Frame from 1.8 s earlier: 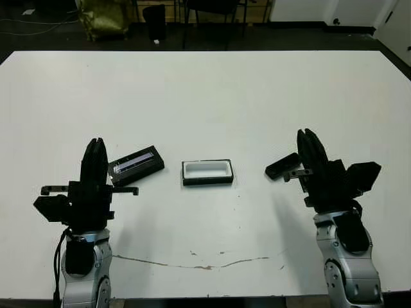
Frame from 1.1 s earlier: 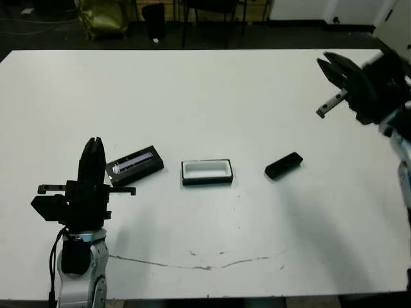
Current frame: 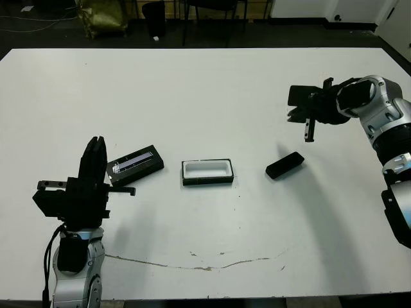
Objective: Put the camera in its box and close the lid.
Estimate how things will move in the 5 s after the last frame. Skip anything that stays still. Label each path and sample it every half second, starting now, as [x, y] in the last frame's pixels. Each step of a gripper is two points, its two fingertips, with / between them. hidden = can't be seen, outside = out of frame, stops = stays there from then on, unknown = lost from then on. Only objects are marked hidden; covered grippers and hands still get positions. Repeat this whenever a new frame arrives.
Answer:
small black camera: [284, 166] [284, 166] [284, 166] [284, 166] [285, 166] [285, 167] [286, 169] [288, 173] [289, 176] [289, 179] [289, 183]
left gripper: [95, 137]/[101, 136] [95, 139]/[101, 138] [96, 141]/[103, 141] [97, 141]/[104, 141] [99, 141]/[105, 141] stops
right gripper: [287, 121]/[288, 115] [284, 133]/[284, 128] [285, 144]/[286, 139] [287, 147]/[288, 142] [289, 149]/[290, 145] [292, 152]/[293, 148] [296, 157]/[297, 152] [300, 164]/[301, 159] [302, 170]/[302, 165] [304, 177]/[304, 172] [306, 185]/[305, 181]

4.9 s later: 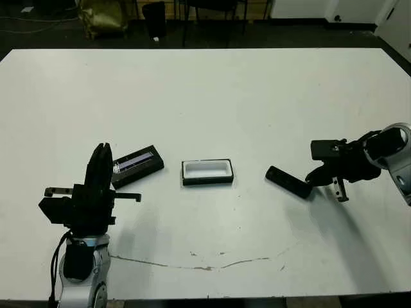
right gripper: [306, 184]/[305, 180] [306, 191]/[304, 186] [320, 145]/[321, 140] [315, 118]/[319, 113] [306, 138]/[316, 123] [296, 169]/[314, 142] [286, 199]/[311, 160] [282, 203]/[308, 166] [279, 202]/[304, 168] [278, 196]/[292, 177] [278, 194]/[284, 179]

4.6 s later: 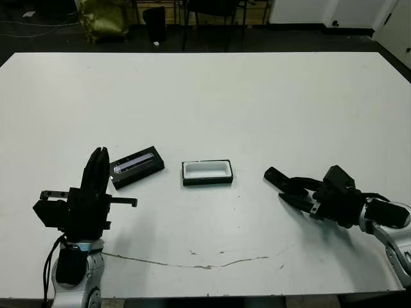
small black camera: [286, 185] [281, 185] [277, 160] [274, 135] [258, 135] [240, 141] [221, 146] [213, 153] [211, 157] [211, 159] [210, 164]
right gripper: [279, 194]/[289, 179] [277, 194]/[283, 178] [274, 169]/[280, 154] [270, 144]/[277, 129] [256, 144]/[261, 128] [240, 150]/[242, 133] [223, 155]/[222, 138] [215, 162]/[213, 144] [213, 165]/[211, 148] [213, 167]/[210, 150] [213, 172]/[210, 155]

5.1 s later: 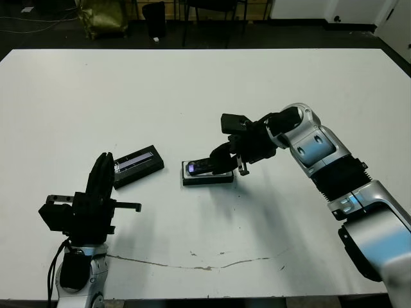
left gripper: [104, 153]/[110, 152] [105, 154]/[111, 153] [106, 154]/[112, 154] [107, 154]/[113, 154] [107, 155]/[113, 155] [107, 155]/[114, 155] [108, 156]/[114, 156] [108, 157]/[115, 157] [109, 157]/[115, 157] [101, 148]/[108, 148] [89, 133]/[95, 134]
right gripper: [213, 173]/[209, 157] [211, 174]/[208, 158] [211, 175]/[208, 159] [211, 175]/[208, 159] [210, 176]/[207, 159] [210, 176]/[207, 160] [209, 177]/[206, 160] [209, 190]/[201, 161] [210, 192]/[202, 152] [225, 181]/[221, 147] [247, 165]/[250, 145]

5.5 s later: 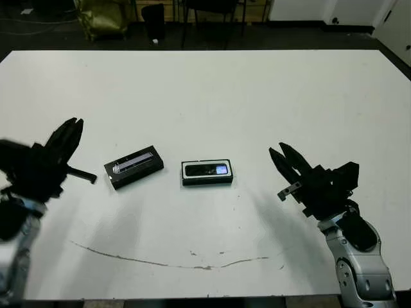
left gripper: [76, 117]/[82, 119] [107, 121]/[125, 148] [119, 123]/[136, 158] [118, 135]/[133, 168] [118, 141]/[134, 174] [118, 148]/[134, 180] [122, 152]/[136, 185] [126, 156]/[137, 191] [125, 155]/[137, 189] [121, 152]/[136, 185] [126, 157]/[136, 184]
right gripper: [270, 148]/[279, 143] [275, 148]/[281, 145] [279, 148]/[286, 145] [279, 151]/[286, 148] [279, 153]/[285, 150] stops

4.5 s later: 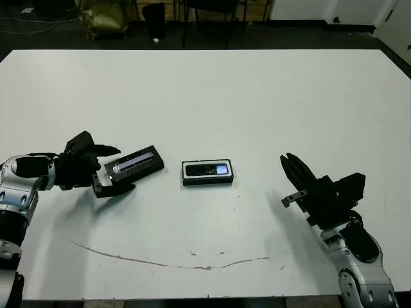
black printed box lid: [134, 167] [137, 167] [137, 163] [135, 143] [170, 131] [201, 154] [207, 156] [212, 153] [212, 156] [211, 159] [211, 162]
left gripper: [121, 152]/[136, 185] [126, 157]/[136, 184] [126, 155]/[136, 180] [123, 137]/[135, 160] [157, 119]/[165, 148] [189, 140]/[194, 168] [196, 142]/[201, 168] [201, 139]/[204, 163] [201, 142]/[204, 167] [201, 145]/[203, 171] [201, 147]/[203, 175]
right gripper: [281, 155]/[287, 153] [281, 155]/[287, 153] [280, 156]/[287, 153] [278, 157]/[284, 155] [275, 158]/[281, 155] [275, 157]/[281, 155] [276, 156]/[282, 154] [274, 156]/[281, 154] stops

